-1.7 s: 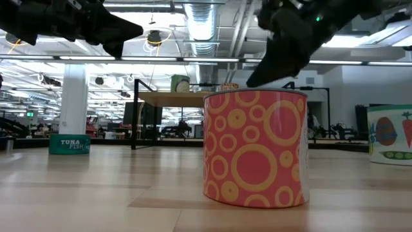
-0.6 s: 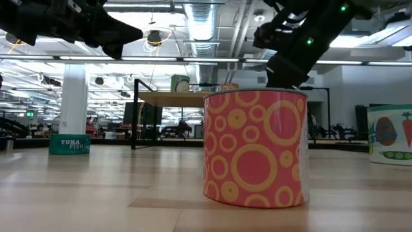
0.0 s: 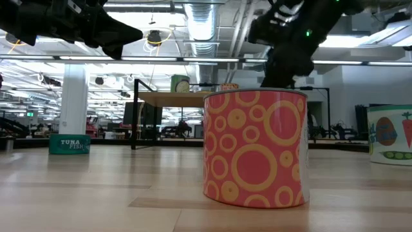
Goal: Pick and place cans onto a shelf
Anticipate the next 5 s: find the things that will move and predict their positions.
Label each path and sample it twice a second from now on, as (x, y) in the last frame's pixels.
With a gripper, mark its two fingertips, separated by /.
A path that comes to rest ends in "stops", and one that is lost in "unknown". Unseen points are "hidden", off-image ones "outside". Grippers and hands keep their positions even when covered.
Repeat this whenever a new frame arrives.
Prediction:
yellow and blue can: hidden hidden (258, 68) (257, 80) (259, 82) (257, 82) (255, 85) stops
robot's right gripper: (256, 103)/(256, 103) (253, 27)/(253, 27) (259, 50)/(259, 50) (258, 65)/(258, 65) (257, 67)/(257, 67) (254, 68)/(254, 68) (253, 74)/(253, 74) (253, 74)/(253, 74) (253, 73)/(253, 74) (249, 63)/(250, 63) (259, 44)/(259, 45)

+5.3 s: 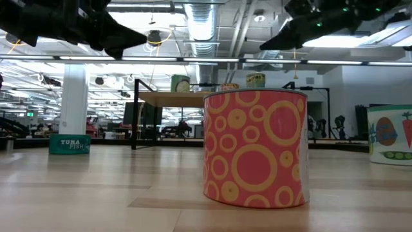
teal tuna fish can: (70, 144) (70, 144) (70, 144) (70, 144) (73, 143) (98, 132) (162, 90) (202, 70) (204, 82) (205, 90) (205, 90)
robot's left gripper: (146, 40)/(146, 40) (151, 53)/(151, 53) (126, 81)/(125, 81) (88, 114)/(81, 114) (73, 139)/(64, 142) (95, 121)/(94, 121) (179, 35)/(179, 35) (204, 74)/(204, 74) (204, 84)/(204, 84) (207, 86)/(207, 86) (208, 85)/(209, 85)
robot's right gripper: (260, 46)/(260, 46) (268, 24)/(268, 24) (268, 35)/(267, 35) (269, 40)/(268, 40) stops

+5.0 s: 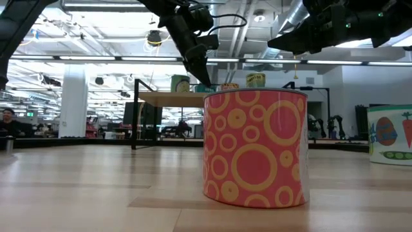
white mixed vegetables can: (400, 135) (400, 135) (400, 135) (400, 135) (400, 135) (399, 135) (398, 135) (371, 134) (290, 131) (209, 127) (202, 131)
robot's left gripper: (208, 86)/(208, 85) (214, 71)/(214, 70) (238, 48)/(238, 48) (237, 52)/(237, 52) (192, 36)/(192, 36) (175, 36)/(175, 36) (174, 37)/(174, 37) (174, 38)/(174, 38) (173, 42)/(173, 42) (172, 46)/(172, 46) (172, 47)/(172, 47)
robot's right gripper: (270, 42)/(269, 43) (270, 44)/(270, 44) (270, 45)/(270, 45) (269, 38)/(269, 38) (278, 60)/(277, 61) (368, 62)/(361, 68) (392, 105)/(389, 104) (379, 114)/(377, 114) (257, 79)/(256, 79) (208, 105)/(208, 104) (205, 106)/(204, 105)

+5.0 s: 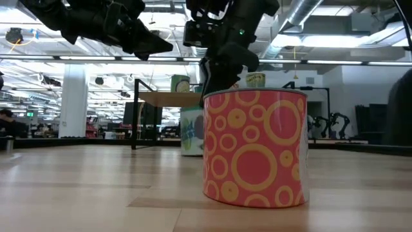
white mixed vegetables can: (202, 131) (202, 131) (202, 131) (202, 131) (202, 131) (202, 131) (202, 131) (202, 126) (187, 62) (173, 79) (177, 80)
robot's left gripper: (172, 48)/(172, 48) (168, 56)/(168, 56) (168, 57)/(168, 57) (190, 67)/(190, 67) (196, 90)/(194, 89) (203, 94)/(200, 95) (206, 113)/(203, 115) (200, 107)/(200, 107) (190, 47)/(190, 47) (178, 68)/(178, 68) (181, 68)/(181, 68)
robot's right gripper: (206, 106)/(204, 105) (238, 70)/(236, 69) (245, 78)/(244, 78) (269, 78)/(268, 79) (275, 92)/(275, 92) (276, 92)/(276, 92) stops

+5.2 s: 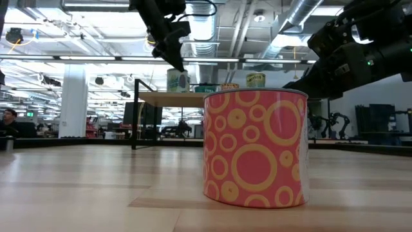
robot's left gripper: (182, 71)/(182, 71) (183, 70)/(184, 69) (181, 71)/(182, 71) (181, 66)/(182, 65) (183, 34)/(183, 33) (171, 32)/(171, 32) (167, 34)/(167, 34) (167, 35)/(167, 35) (167, 36)/(167, 36) (166, 42)/(166, 42) (166, 42)/(166, 42)
robot's right gripper: (277, 94)/(277, 95) (277, 95)/(277, 95) (277, 95)/(277, 95) (277, 95)/(277, 95) (279, 99)/(279, 99) (273, 92)/(273, 92) (263, 65)/(262, 65) (274, 35)/(270, 47) (258, 45)/(254, 64) (255, 87)/(252, 104) (260, 102)/(257, 111)

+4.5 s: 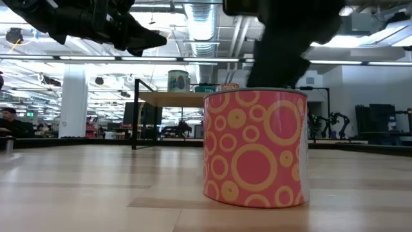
pink can with orange circles: (256, 148) (256, 147) (257, 147) (262, 132) (259, 74) (243, 29) (242, 49) (241, 70) (239, 83) (236, 83) (234, 86)
robot's right gripper: (255, 87)/(252, 104) (260, 102)/(257, 111) (257, 101)/(255, 110) (249, 117)/(248, 121) (249, 66)/(248, 68) (225, 30)/(225, 30) (238, 64)/(238, 64) (239, 71)/(239, 72) (246, 75)/(246, 75) (241, 77)/(242, 77) (240, 79)/(242, 80)

